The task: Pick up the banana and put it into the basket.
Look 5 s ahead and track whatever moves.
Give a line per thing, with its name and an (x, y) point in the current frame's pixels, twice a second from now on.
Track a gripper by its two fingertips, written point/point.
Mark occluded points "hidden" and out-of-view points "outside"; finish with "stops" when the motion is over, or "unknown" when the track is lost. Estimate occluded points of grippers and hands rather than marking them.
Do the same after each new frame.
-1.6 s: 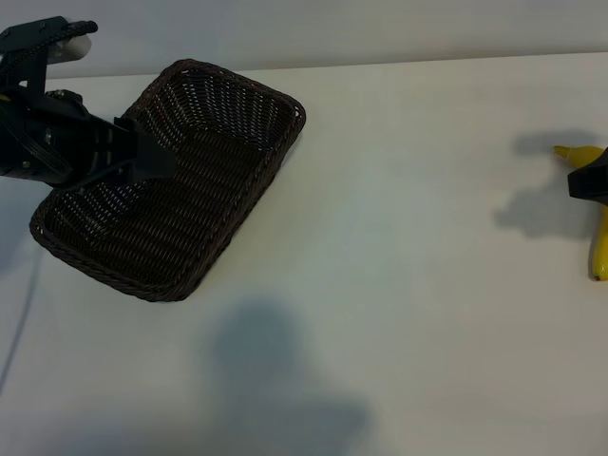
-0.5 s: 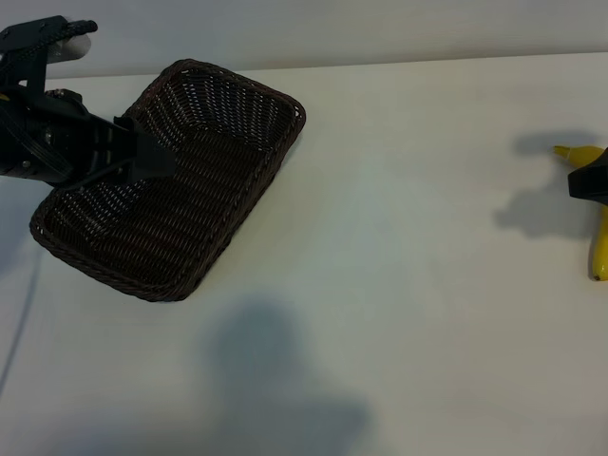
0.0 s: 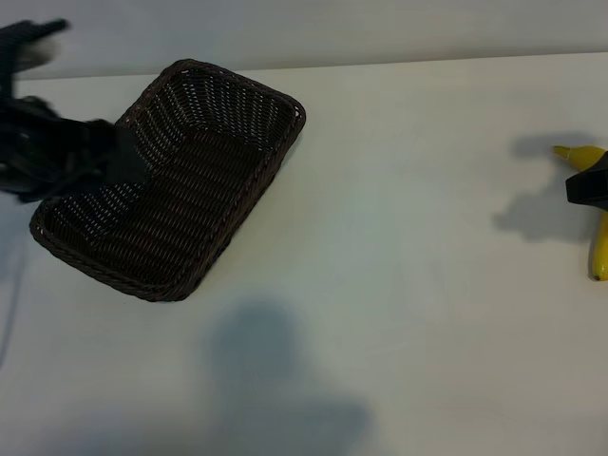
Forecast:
dark brown wicker basket: (171, 180) (171, 180) (171, 180) (173, 179) (176, 176) (190, 167) (220, 163) (267, 177) (315, 207) (322, 211) (322, 211)
robot's left gripper: (99, 178)/(143, 170) (27, 222)/(73, 188) (71, 261)/(109, 224) (90, 287)/(122, 250) (115, 290)/(135, 264) (126, 275)/(134, 264) (128, 226)/(138, 218) (142, 208)/(153, 205) (207, 220)/(217, 219) (219, 230)/(229, 228) (211, 236)/(246, 229)

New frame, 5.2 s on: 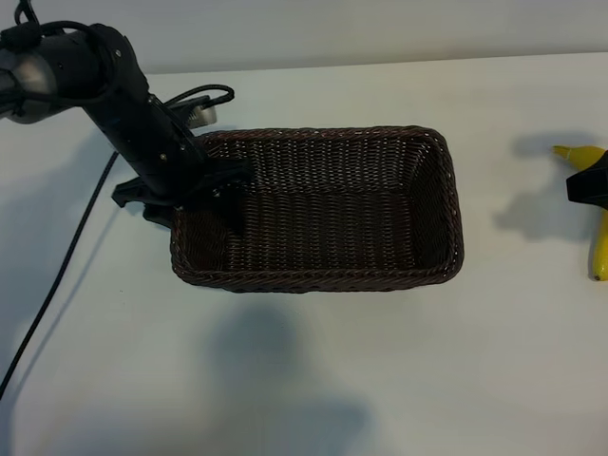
robot's left gripper: (203, 234)/(244, 228) (162, 207)/(207, 205) (59, 174)/(111, 184) outside/(1, 186) outside/(29, 153) outside/(27, 250) outside outside outside stops
robot's right gripper: (535, 215)/(577, 205) (535, 215)/(577, 205) (535, 215)/(577, 205) (535, 215)/(577, 205) (535, 215)/(577, 205) (535, 215)/(576, 205) (534, 215)/(576, 206) (535, 213)/(577, 203) (544, 206)/(588, 198) (574, 177)/outside (568, 207)/outside

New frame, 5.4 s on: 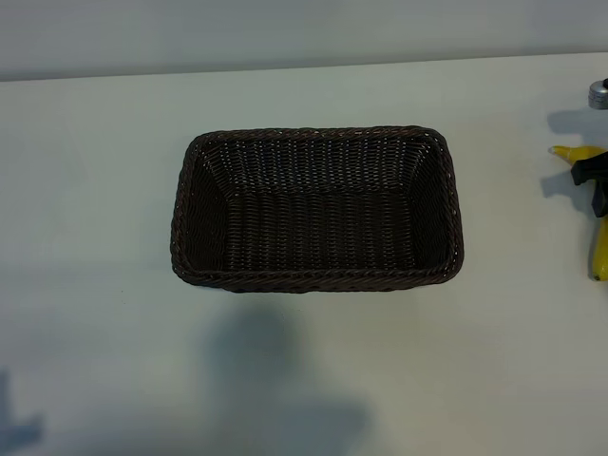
yellow banana: (598, 202) (599, 202) (603, 183) (606, 133) (565, 114) (442, 151) (346, 162) (341, 184) (336, 206) (334, 217) (334, 221)
robot's right gripper: (561, 221)/(604, 214) (556, 226)/(598, 219) (562, 233)/(592, 228) (603, 162)/outside (529, 159)/(562, 148) (387, 216)/(412, 192) (293, 216)/(298, 179) (287, 251)/(290, 218) (283, 256)/(291, 208) (269, 215)/(294, 171) (375, 122)/(419, 99)

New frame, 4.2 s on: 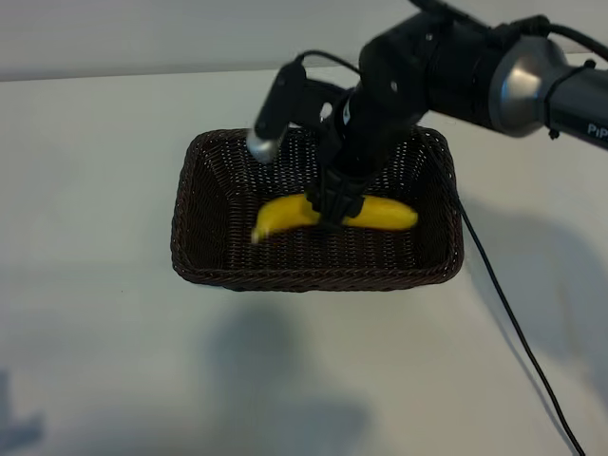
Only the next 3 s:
yellow banana: (333, 215) (334, 219) (334, 223) stops
robot's right gripper: (279, 252)/(292, 200) (277, 174)/(310, 136) (445, 108)/(490, 91) (571, 86)/outside outside outside outside

